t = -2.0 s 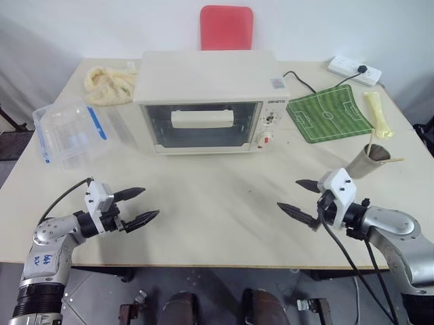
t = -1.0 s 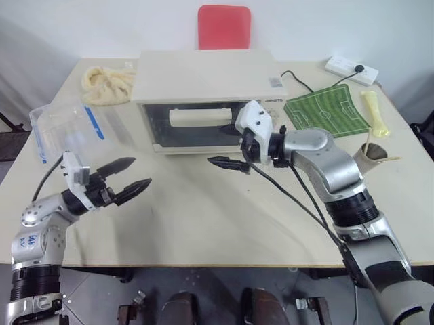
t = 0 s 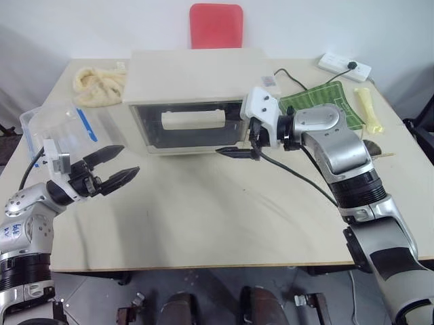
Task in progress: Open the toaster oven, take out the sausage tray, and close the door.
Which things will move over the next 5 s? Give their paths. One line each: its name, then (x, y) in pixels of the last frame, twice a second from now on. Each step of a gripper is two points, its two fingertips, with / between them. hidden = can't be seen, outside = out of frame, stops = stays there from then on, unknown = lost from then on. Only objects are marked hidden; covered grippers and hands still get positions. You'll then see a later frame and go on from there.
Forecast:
glass oven door with white handle: (193, 127) (186, 136) (186, 140) (188, 150) (194, 158) (196, 172) (195, 176) (193, 177) stops
metal tray with grill rack: hidden (184, 108) (185, 108) (187, 108) (193, 107) (195, 107) (194, 107) (192, 107) (187, 108) stops
left gripper: (124, 146)/(140, 168) (100, 129)/(114, 145) (96, 126)/(101, 131) (126, 134)/(128, 137) (146, 146)/(149, 149) (162, 176)/(164, 179) (168, 178)/(170, 180) (152, 158)/(161, 164) (143, 154)/(163, 165) stops
right gripper: (224, 115)/(216, 150) (216, 137)/(208, 176) (215, 142)/(205, 182) (217, 158)/(207, 195) (252, 204)/(250, 238) (258, 169)/(253, 203) (221, 129)/(218, 153) (200, 116)/(200, 134) (194, 115)/(194, 132) (191, 117)/(191, 132) (190, 119)/(190, 130)

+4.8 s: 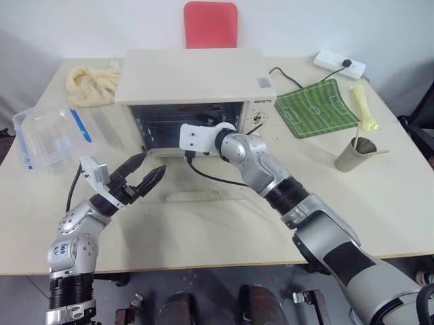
white toaster oven: (195, 102) (194, 102) (192, 102) (189, 102) (191, 102) (195, 102) (199, 102) (196, 102) (201, 102) stops
glass oven door with white handle: (191, 177) (190, 178) (189, 178) (186, 179) (188, 178) (191, 177) (193, 177) (191, 177) (195, 180) stops
metal tray with grill rack: (188, 108) (186, 108) (185, 108) (183, 113) (184, 120) (189, 123) (191, 123) (189, 123) (192, 129) (196, 135) (194, 139)
red sausage: hidden hidden hidden hidden (184, 109) (187, 113) (189, 113) (187, 113) (191, 119) (195, 126) (193, 129)
red sausage: hidden hidden hidden hidden (169, 105) (172, 108) (174, 108) (172, 108) (175, 114) (178, 121) (177, 125)
left gripper: (146, 153)/(166, 165) (145, 151)/(166, 164) (145, 150)/(166, 162) (147, 147)/(168, 161) (145, 137)/(163, 151) (132, 128)/(150, 142) (130, 128)/(148, 142) (130, 129)/(148, 142) (130, 128)/(147, 140) (131, 127)/(147, 139) (137, 120)/(152, 133)
right gripper: (189, 119)/(190, 132) (191, 118)/(191, 127) (192, 118)/(193, 123) (190, 123)/(190, 127) (191, 131)/(192, 134) (195, 139)/(197, 144) (203, 139)/(202, 150) (203, 131)/(202, 141) (207, 137)/(207, 143) (211, 144)/(212, 148) (210, 147)/(211, 151)

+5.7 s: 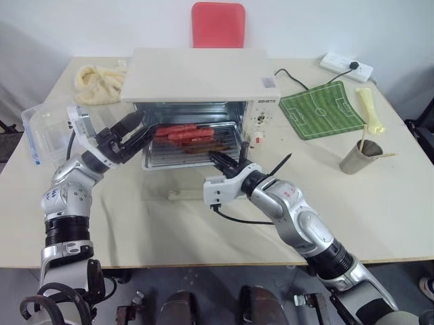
glass oven door with white handle: (195, 176) (195, 176) (195, 176) (195, 176) (195, 176) (194, 176) (194, 176) (198, 176) (198, 175) (197, 173) (198, 146)
metal tray with grill rack: (192, 145) (197, 156) (199, 167) (195, 169) (195, 173) (196, 179) (196, 191) (166, 193) (127, 193) (89, 200) (66, 209)
red sausage: (191, 134) (193, 143) (192, 153) (187, 154) (187, 157) (189, 164) (188, 176) (160, 179) (120, 181) (81, 190) (58, 200)
red sausage: (175, 129) (176, 140) (173, 150) (167, 152) (167, 156) (170, 163) (169, 175) (139, 181) (98, 188) (57, 202) (34, 213)
left gripper: (144, 111)/(158, 125) (138, 124)/(152, 132) (137, 150)/(145, 154) (156, 165)/(153, 177) (162, 176)/(160, 181) (165, 184)/(164, 187) (165, 195)/(164, 199) (140, 202)/(138, 205) (105, 208)/(104, 212) (68, 221)/(69, 225) (47, 230)/(49, 234)
right gripper: (208, 152)/(210, 156) (214, 161)/(215, 165) (215, 170)/(216, 173) (213, 171)/(214, 174) (213, 173)/(214, 176) (211, 182)/(214, 199) (229, 180)/(229, 212) (262, 180)/(260, 203) (257, 184)/(256, 193) (238, 189)/(238, 191) (229, 154)/(229, 156)

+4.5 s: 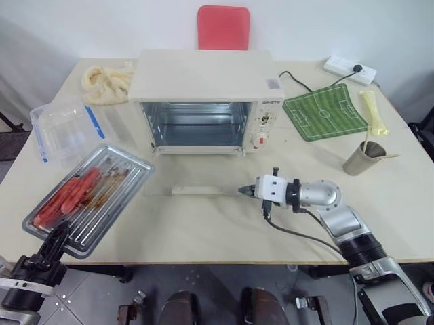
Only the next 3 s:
white toaster oven: (207, 101) (207, 101) (198, 102) (205, 101) (208, 101) (214, 101) (205, 101)
glass oven door with white handle: (197, 173) (198, 146) (190, 127) (196, 126) (198, 126) (204, 125) (196, 126)
metal tray with grill rack: (89, 200) (66, 209) (123, 202) (172, 198) (209, 202) (213, 197) (207, 199)
red sausage: (81, 190) (58, 200) (117, 190) (167, 184) (205, 190) (211, 185) (206, 187)
red sausage: (57, 202) (34, 213) (94, 194) (147, 183) (191, 183) (198, 178) (193, 180)
left gripper: (68, 221)/(69, 225) (47, 230)/(49, 234) (99, 215)/(99, 219) (143, 202)/(142, 205) (179, 197)/(178, 200) (184, 188)/(182, 191) (170, 182)/(165, 187)
right gripper: (238, 189)/(238, 191) (229, 154)/(229, 156) (227, 116)/(227, 118) (246, 165)/(246, 167) (273, 171)/(272, 175) (291, 177)/(285, 195) (292, 169)/(283, 196)

